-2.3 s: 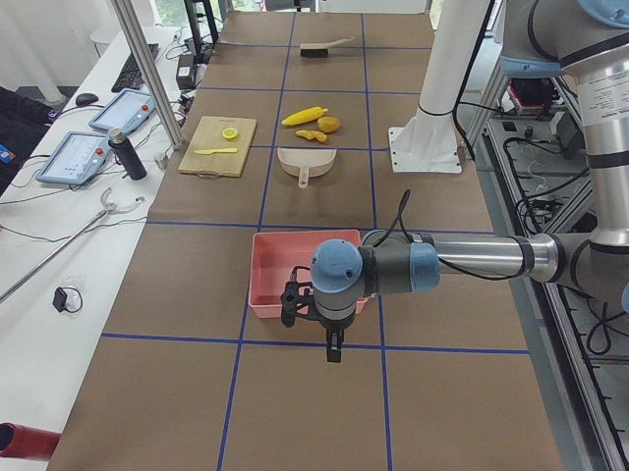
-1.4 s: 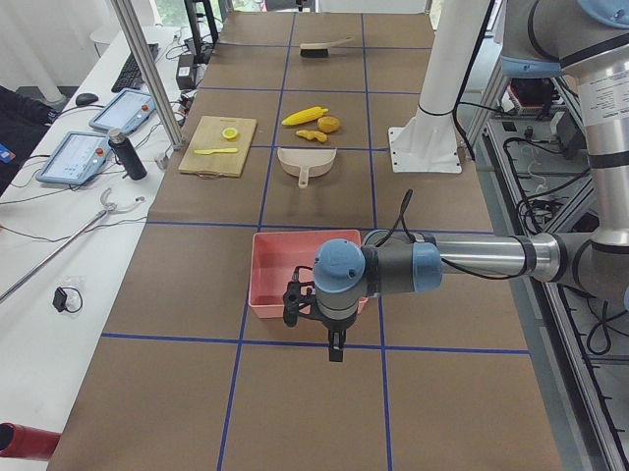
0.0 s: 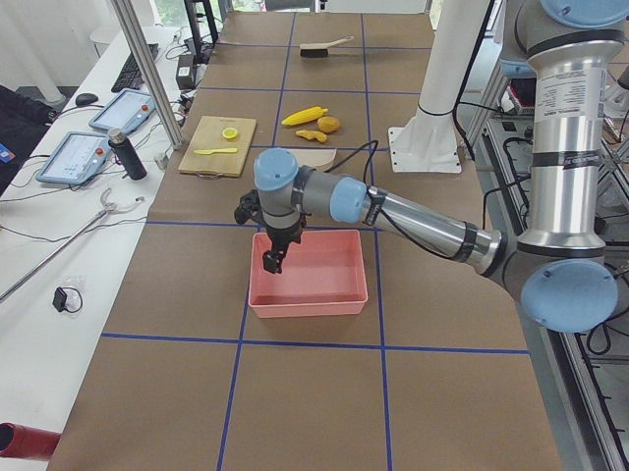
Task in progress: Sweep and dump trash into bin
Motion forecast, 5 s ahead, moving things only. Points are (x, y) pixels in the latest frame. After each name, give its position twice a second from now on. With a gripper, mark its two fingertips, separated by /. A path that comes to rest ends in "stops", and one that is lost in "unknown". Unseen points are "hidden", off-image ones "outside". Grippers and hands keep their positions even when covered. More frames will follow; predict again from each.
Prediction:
hand brush with black bristles: (320, 48) (320, 48) (320, 48) (320, 48) (320, 48) (319, 50) (318, 53) (317, 56) (320, 69) (324, 84) (329, 95)
robot's left gripper: (278, 270)/(296, 243) (269, 187)/(293, 172) (276, 159)/(301, 149) (273, 164)/(299, 156) (272, 165)/(298, 157) (288, 161)/(314, 154) (284, 168)/(310, 165) (291, 170)/(316, 168) (297, 168)/(320, 167) (294, 165)/(317, 164) (292, 174)/(315, 172)
robot's right gripper: (325, 14)/(328, 7) (331, 26)/(334, 20) (331, 42)/(334, 35) (339, 49)/(340, 41) (345, 52)/(345, 44) (347, 51)/(347, 48) (345, 49)/(345, 47) (345, 57)/(345, 55) (351, 70)/(351, 68) (354, 85)/(354, 82) (362, 97)/(361, 94)

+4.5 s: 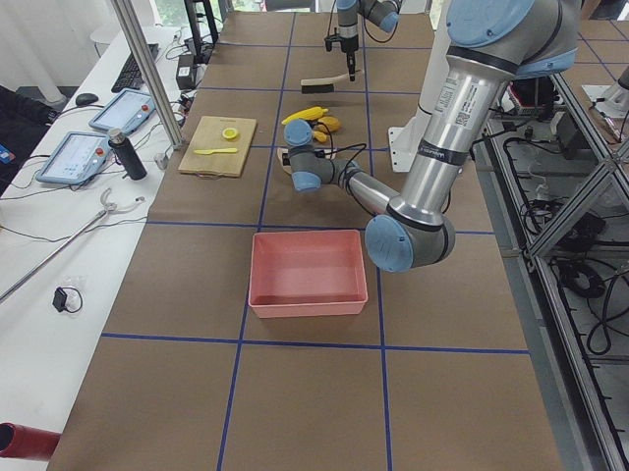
hand brush with black bristles: (323, 83) (328, 94) (333, 105) (336, 114) (334, 120) (332, 126) (329, 129) (320, 122) (307, 109) (295, 108) (286, 110)
yellow corn cob: (305, 116) (303, 119) (302, 122) (300, 124) (298, 126) (296, 128) (294, 129) (289, 130) (281, 130) stops
orange-brown potato: (328, 124) (329, 127) (329, 129) (329, 133) (330, 137) (330, 141) (327, 150) (323, 156) stops
robot's right gripper: (354, 84)/(354, 81) (362, 96)/(361, 93) (369, 105)/(368, 101) (369, 113)/(368, 109) (367, 120)/(366, 116) (366, 123)/(365, 120) (362, 129)/(361, 126) (354, 124)/(354, 121) (339, 107)/(340, 103) (329, 101)/(329, 97) (315, 113)/(316, 109)

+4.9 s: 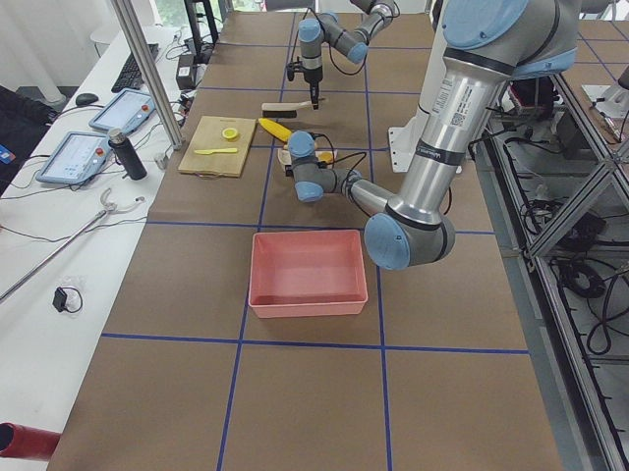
hand brush with black bristles: (286, 108) (287, 119) (292, 127) (300, 133) (306, 137) (313, 139) (306, 127) (296, 116) (286, 122) (292, 122) (298, 122)
yellow corn cob: (277, 131) (278, 134) (280, 139) (283, 144) (285, 148) stops
robot's right gripper: (318, 111)/(318, 107) (317, 123)/(318, 120) (323, 132)/(323, 128) (331, 138)/(332, 135) (342, 144)/(342, 140) (346, 144)/(347, 141) (349, 131)/(349, 127) (328, 118)/(328, 114) (317, 127)/(318, 123) (328, 133)/(329, 129) (335, 135)/(336, 131)

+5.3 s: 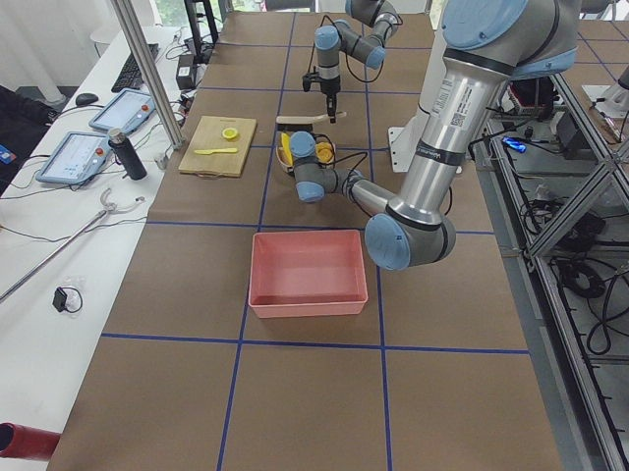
beige dustpan: (306, 159) (306, 156) (305, 153) (293, 148) (282, 143) (275, 156) (274, 197) (273, 238) (274, 259) (270, 262) (262, 258)
hand brush with black bristles: (302, 122) (300, 103) (299, 84) (307, 71) (316, 58) (322, 50) stops
yellow corn cob: (288, 148) (287, 144) (286, 140) (275, 134) (264, 127) (260, 139) (267, 178) (274, 218) (297, 238) (311, 245) (314, 249)
knobbly ginger root: hidden hidden hidden hidden hidden hidden hidden (296, 236) (315, 261) (328, 276) (330, 276)
orange-brown potato: (323, 152) (323, 148) (323, 145) hidden hidden hidden hidden (299, 228) hidden hidden hidden
robot's left gripper: (307, 176)/(311, 176) (309, 175)/(309, 175) (309, 171)/(309, 171) (301, 157)/(301, 157) (288, 153)/(288, 153) (278, 165)/(278, 165) (271, 205)/(271, 205) (286, 264)/(287, 264) (288, 290)/(289, 290) (284, 290)/(285, 291) (282, 288)/(283, 288)
robot's right gripper: (334, 125)/(335, 121) (330, 104)/(330, 100) (328, 88)/(328, 85) (330, 73)/(331, 70) (344, 58)/(344, 56) (349, 54)/(349, 52) (350, 54)/(350, 52) (349, 53)/(350, 49) (344, 47)/(345, 42) (342, 39)/(341, 33) (340, 26)/(338, 19)

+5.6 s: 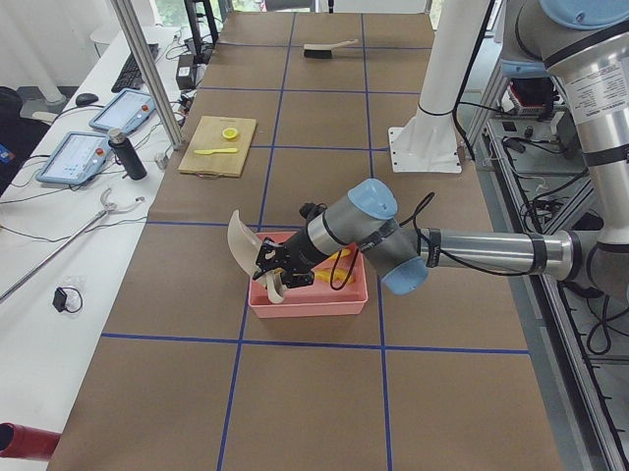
beige dustpan: (252, 253) (262, 232) (271, 212) (275, 180) (274, 181) (272, 194) (267, 207) (255, 219) (244, 232) (250, 215) (260, 194)
orange-brown potato: hidden hidden hidden hidden hidden hidden hidden hidden (288, 264) (296, 274) (306, 285)
robot's left gripper: (260, 282)/(260, 282) (273, 274)/(273, 275) (293, 244)/(294, 244) (294, 204)/(295, 203) (295, 174)/(295, 174) (293, 186)/(293, 186) (286, 247)/(287, 247) (266, 275)/(266, 275) (236, 253)/(236, 253) (234, 246)/(234, 246) (263, 244)/(263, 244)

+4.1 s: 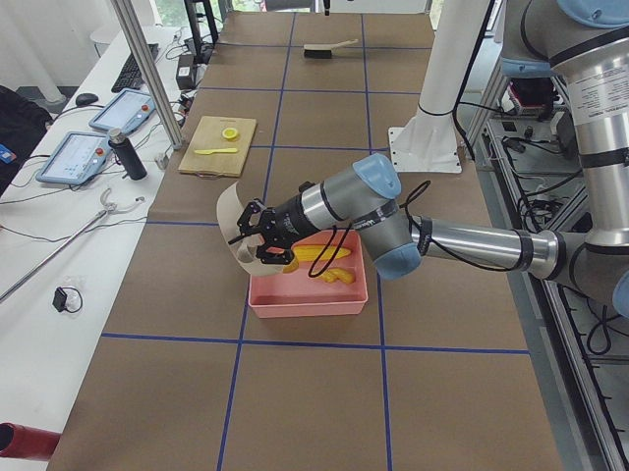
beige dustpan: (242, 234) (252, 212) (261, 190) (274, 172) (296, 161) (314, 152) (309, 156) (304, 161) (301, 160) stops
orange-brown potato: (288, 264) (298, 276) (307, 287) (314, 295) stops
robot's left gripper: (234, 250)/(234, 251) (236, 247)/(237, 248) (268, 237)/(268, 238) (289, 190)/(289, 190) (313, 170)/(313, 170) (318, 170)/(318, 170) (309, 176)/(309, 176) (306, 177)/(306, 177) (304, 176)/(304, 176) stops

